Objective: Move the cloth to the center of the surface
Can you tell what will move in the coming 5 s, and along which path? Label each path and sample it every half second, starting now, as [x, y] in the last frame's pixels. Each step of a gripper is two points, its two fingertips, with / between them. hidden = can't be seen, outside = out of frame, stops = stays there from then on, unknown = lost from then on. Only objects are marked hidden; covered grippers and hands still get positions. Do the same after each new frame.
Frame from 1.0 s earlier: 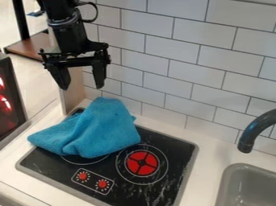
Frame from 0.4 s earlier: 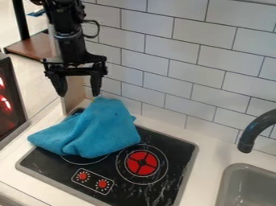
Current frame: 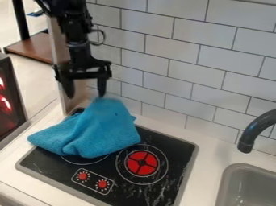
blue cloth: [90, 130] [90, 130] [89, 130] [88, 131] [88, 133] [88, 136] [88, 139] [88, 145] [88, 154] [88, 161] [87, 163]
black robot gripper: [71, 98]/[101, 96] [76, 103]/[104, 103] [79, 107]/[97, 106] [84, 110]/[92, 109] [87, 117]/[94, 118] [90, 126]/[98, 128] [93, 134]/[102, 138] [86, 147]/[99, 153] [73, 163]/[93, 170] [63, 170]/[89, 179] [66, 145]/[97, 152]

